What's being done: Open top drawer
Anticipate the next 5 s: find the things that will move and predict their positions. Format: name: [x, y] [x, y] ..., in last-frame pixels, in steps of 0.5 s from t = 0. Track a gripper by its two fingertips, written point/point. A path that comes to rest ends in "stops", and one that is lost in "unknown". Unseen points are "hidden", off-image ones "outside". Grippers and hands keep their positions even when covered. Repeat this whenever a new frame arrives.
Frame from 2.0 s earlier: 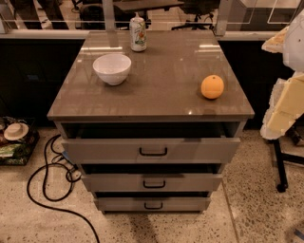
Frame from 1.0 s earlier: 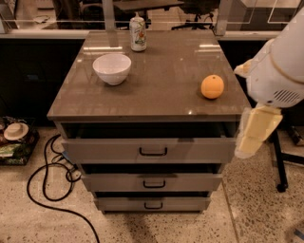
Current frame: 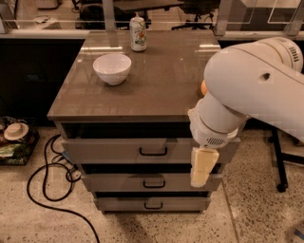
robot gripper: [198, 185]/[190, 113] [193, 187]/[187, 116] [181, 194]/[178, 126] [166, 202]/[164, 137] [159, 206]/[158, 142] [157, 207]/[155, 143] [158, 206]/[155, 142] [160, 205]/[156, 141] [159, 205]/[155, 141] [156, 205]/[154, 142] [154, 200]/[154, 146]

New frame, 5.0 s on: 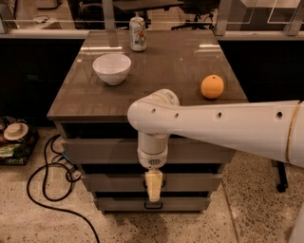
gray drawer with black handle: [152, 144] [151, 147] [151, 152] [151, 153] [151, 155] [151, 154] [151, 155] [151, 159] [151, 160] [151, 162] [151, 164]
robot gripper: [154, 200]/[154, 146] [152, 187]/[153, 157] [152, 174]/[152, 166] [152, 175]/[152, 168] [152, 177]/[152, 170] [152, 175]/[153, 169] [152, 178]/[152, 172] [151, 186]/[152, 180] [151, 188]/[152, 183] [150, 192]/[151, 187] [148, 197]/[149, 192]

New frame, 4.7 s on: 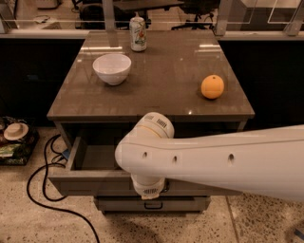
robot gripper: [150, 192]/[151, 187] [148, 199]/[148, 194] [147, 202]/[147, 196] [147, 202]/[147, 196] [147, 202]/[147, 196] [147, 202]/[147, 196] [147, 202]/[147, 196] [148, 209]/[148, 195] [150, 212]/[149, 194] [149, 207]/[149, 196] [149, 206]/[149, 198]

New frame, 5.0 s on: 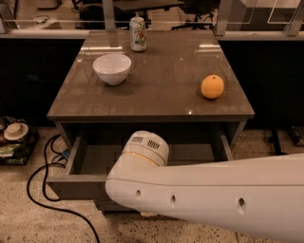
robot gripper: [149, 206]/[149, 198] [150, 195]/[150, 188] [150, 183]/[150, 177] [151, 173]/[151, 167] [154, 167]/[154, 161] [158, 160]/[158, 155] [165, 154]/[165, 149] [174, 149]/[174, 144] [186, 148]/[186, 142] [194, 148]/[194, 143] [195, 153]/[195, 147]

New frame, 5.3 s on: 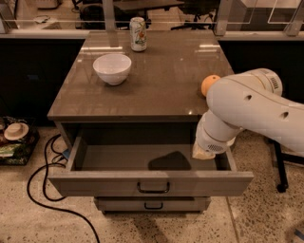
gray drawer with black handle: [151, 162] [151, 164] [151, 165] [150, 167] [150, 171] [150, 177] stops
robot gripper: [196, 156]/[196, 150] [194, 163]/[194, 158] [191, 170]/[192, 165] [189, 177]/[190, 172] [188, 185]/[188, 180] [183, 201]/[184, 196] [181, 209]/[182, 203] [189, 192]/[189, 186] [196, 174]/[197, 168] [192, 183]/[192, 178] [187, 196]/[187, 190]

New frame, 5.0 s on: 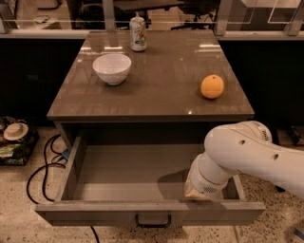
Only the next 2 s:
gray drawer with black handle: [151, 178] [151, 182] [151, 184] stops
robot gripper: [187, 196]/[187, 190] [181, 203]/[182, 197] [180, 207]/[180, 201] [180, 208]/[180, 197] [181, 210]/[180, 186]

